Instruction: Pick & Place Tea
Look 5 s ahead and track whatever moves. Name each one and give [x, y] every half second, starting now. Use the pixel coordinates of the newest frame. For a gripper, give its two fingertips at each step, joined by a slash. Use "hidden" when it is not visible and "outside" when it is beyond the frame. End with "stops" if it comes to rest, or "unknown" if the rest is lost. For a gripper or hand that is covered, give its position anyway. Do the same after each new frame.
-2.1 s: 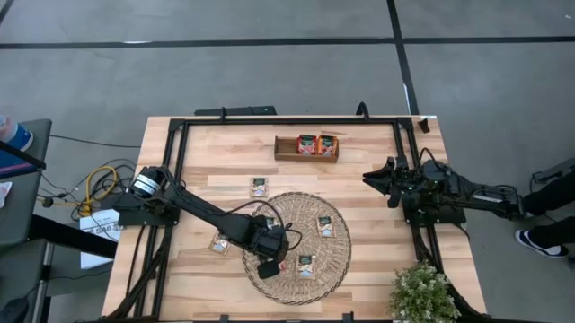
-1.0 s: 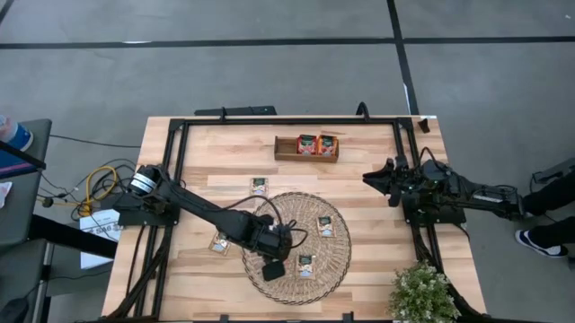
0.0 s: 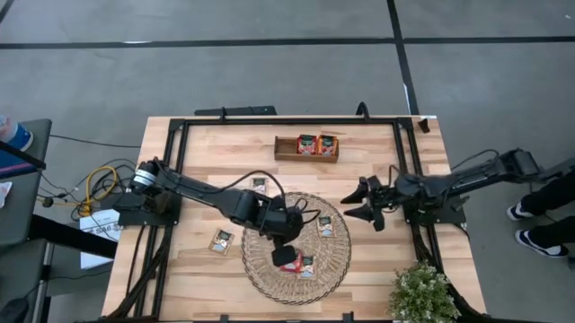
red tea bag: [291, 261] [291, 261] [292, 261] [294, 261] [295, 260] [297, 258] [305, 247] [316, 232] stops
robot's left gripper: [292, 238]/[292, 238] [287, 240]/[288, 244] [294, 245]/[295, 255] [292, 247]/[293, 257] [290, 245]/[291, 255] [290, 246]/[290, 247] [289, 233]/[289, 233] [308, 219]/[308, 219] stops
robot's right gripper: [343, 213]/[340, 203] [338, 215]/[335, 205] [338, 216]/[335, 206] [338, 216]/[335, 206] [338, 217]/[335, 207] [338, 217]/[336, 207] [338, 217]/[335, 207] [331, 222]/[328, 210] [317, 222]/[315, 211] [311, 220]/[310, 210] [312, 218]/[312, 218]

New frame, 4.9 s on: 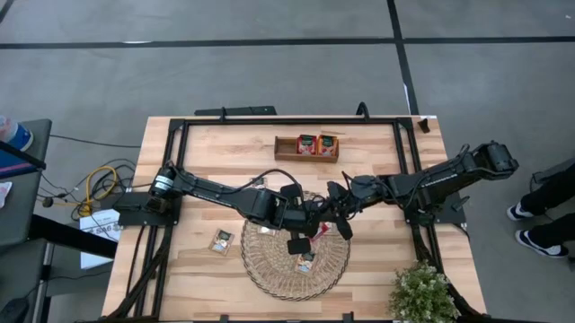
red tea bag: [319, 231] [318, 229] [314, 205] [309, 162] [307, 142] [304, 138] [306, 138] [304, 141] stops
robot's left gripper: [308, 219]/[308, 219] [308, 219]/[308, 219] [297, 212]/[299, 221] [265, 184]/[268, 193] [246, 179]/[250, 188] [236, 176]/[240, 183] stops
robot's right gripper: [312, 219]/[311, 218] [311, 217]/[311, 217] [309, 206]/[309, 206] [313, 150]/[313, 150] [309, 137]/[309, 137] [305, 128]/[305, 128] [306, 131]/[306, 131] [303, 138]/[303, 138] [305, 136]/[305, 136] stops

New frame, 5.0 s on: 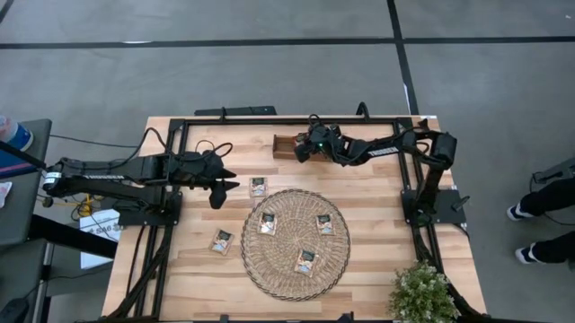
robot's right gripper: [303, 136]/[307, 134] [306, 133]/[311, 130] [299, 122]/[301, 121] [298, 125]/[299, 124] [304, 131]/[304, 130] [306, 137]/[307, 136] [309, 132]/[309, 131] [330, 163]/[330, 163] [332, 207]/[331, 204] [331, 218]/[330, 209] [326, 220]/[325, 211]

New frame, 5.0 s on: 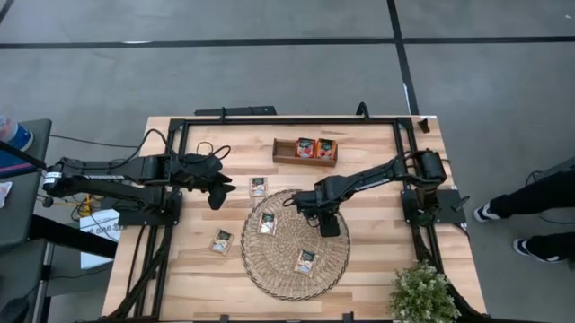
beige tea bag: [324, 224] [324, 224] [324, 224] [319, 218] [306, 198] [293, 181] [293, 182] [292, 183] [291, 183] [291, 183] [290, 178]
robot's left gripper: [232, 181]/[236, 187] [232, 181]/[236, 187] [232, 181]/[236, 187] [233, 180]/[236, 187] [255, 179]/[256, 185] [277, 176]/[279, 182] [292, 174]/[294, 182] [292, 173]/[295, 181] [293, 173]/[295, 179] [295, 175]/[295, 176] [294, 171]/[294, 171]
robot's right gripper: [326, 220]/[325, 211] [326, 221]/[325, 214] [325, 219]/[325, 218] [322, 210]/[322, 210] [308, 186]/[308, 186] [301, 176]/[301, 176] [301, 178]/[301, 178] [298, 179]/[298, 179] [298, 179]/[298, 179] [297, 179]/[297, 179] [301, 183]/[301, 178]

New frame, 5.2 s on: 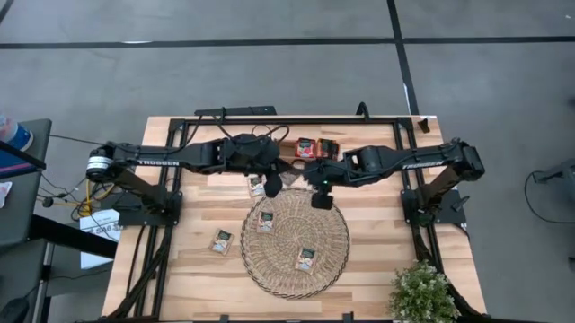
beige tea bag: [289, 175] [287, 156] [285, 140] [286, 140] [285, 140] [284, 138] [284, 139] [285, 141] stops
robot's left gripper: [293, 166]/[293, 166] [296, 155]/[296, 155] [282, 128]/[282, 128] [285, 130]/[285, 130] [285, 131]/[285, 131] [283, 129]/[283, 129] [283, 130]/[283, 130] [284, 132]/[285, 133] [283, 130]/[286, 134] [275, 138]/[277, 142] [261, 161]/[263, 165]
robot's right gripper: [308, 178]/[309, 171] [338, 169]/[339, 164] [346, 159]/[349, 154] [346, 156]/[348, 152] [349, 157]/[351, 153] [352, 159]/[353, 155] stops

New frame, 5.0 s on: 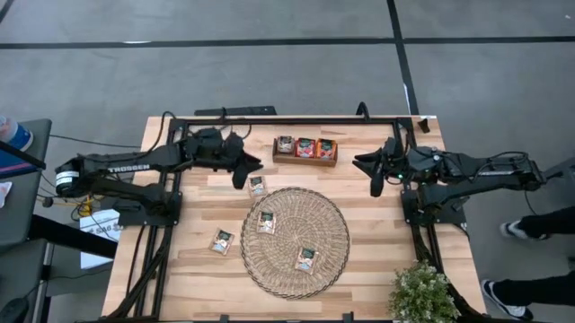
robot's left gripper: [261, 161]/[263, 165] [260, 187]/[262, 192] [258, 189]/[261, 194] [257, 180]/[260, 185] [255, 174]/[260, 184] [253, 172]/[258, 182] [252, 179]/[257, 188] [260, 166]/[265, 176] [250, 173]/[255, 183] [250, 175]/[253, 183] [252, 179]/[252, 180]
robot's right gripper: [352, 162]/[354, 158] [386, 167]/[385, 163] [385, 176]/[383, 171] stops

